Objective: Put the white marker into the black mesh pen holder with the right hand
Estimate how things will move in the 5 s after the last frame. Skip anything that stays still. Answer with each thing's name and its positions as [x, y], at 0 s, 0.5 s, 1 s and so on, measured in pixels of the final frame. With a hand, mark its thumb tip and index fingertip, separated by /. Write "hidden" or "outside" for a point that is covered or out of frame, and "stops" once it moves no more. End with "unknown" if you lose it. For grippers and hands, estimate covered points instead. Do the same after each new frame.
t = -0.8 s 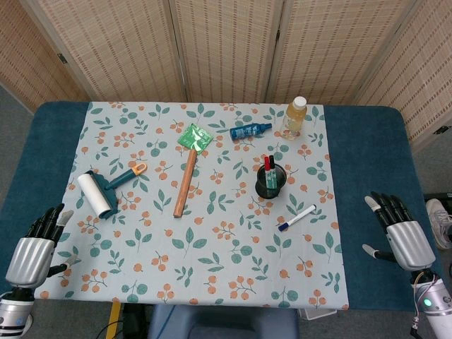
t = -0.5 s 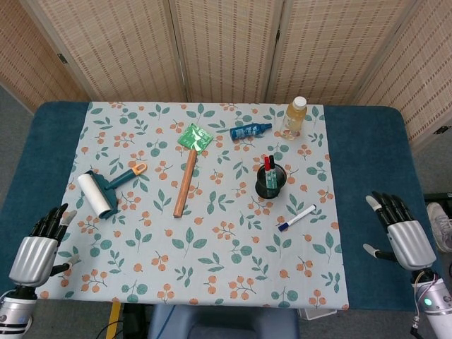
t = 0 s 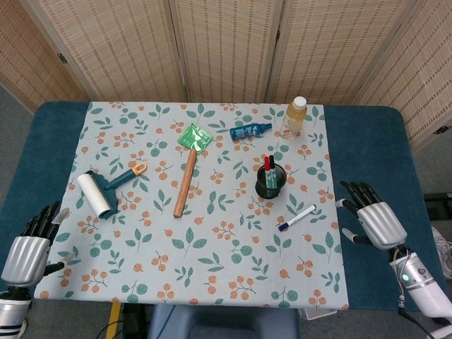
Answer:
white marker with blue cap: [297, 218] [297, 218] [297, 218] [297, 218] [296, 218] [294, 217] [293, 207] [289, 190] [282, 178] [282, 174] [273, 175]
left robot hand: [73, 254]/[69, 209] [71, 252]/[66, 208] [70, 253]/[63, 208] [69, 253]/[60, 208] [69, 253]/[60, 208] [65, 254]/[56, 209] [67, 253]/[59, 209] [69, 253]/[60, 208] [66, 253]/[57, 208] [63, 253]/[53, 208] [61, 252]/[49, 207]
right robot hand: [343, 230]/[336, 206] [315, 222]/[302, 209] [308, 221]/[297, 208] [302, 220]/[294, 208] [300, 219]/[296, 210] [298, 218]/[295, 210] [296, 209]/[297, 202] [290, 194]/[293, 187] [282, 182]/[286, 176] [279, 177]/[284, 172] [271, 179]/[276, 172]

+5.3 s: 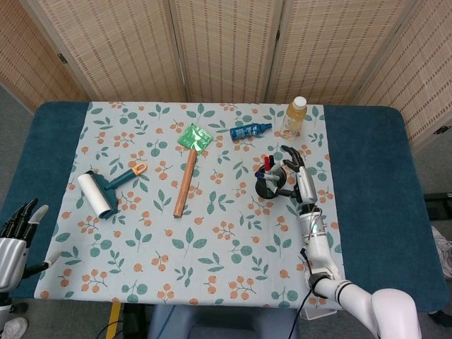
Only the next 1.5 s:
left robot hand: [59, 252]/[47, 206] [61, 252]/[50, 206] [65, 251]/[55, 206] [70, 251]/[65, 206]
right robot hand: [267, 181]/[270, 172] [267, 184]/[295, 140] [313, 206]/[318, 155] [352, 229]/[354, 182]

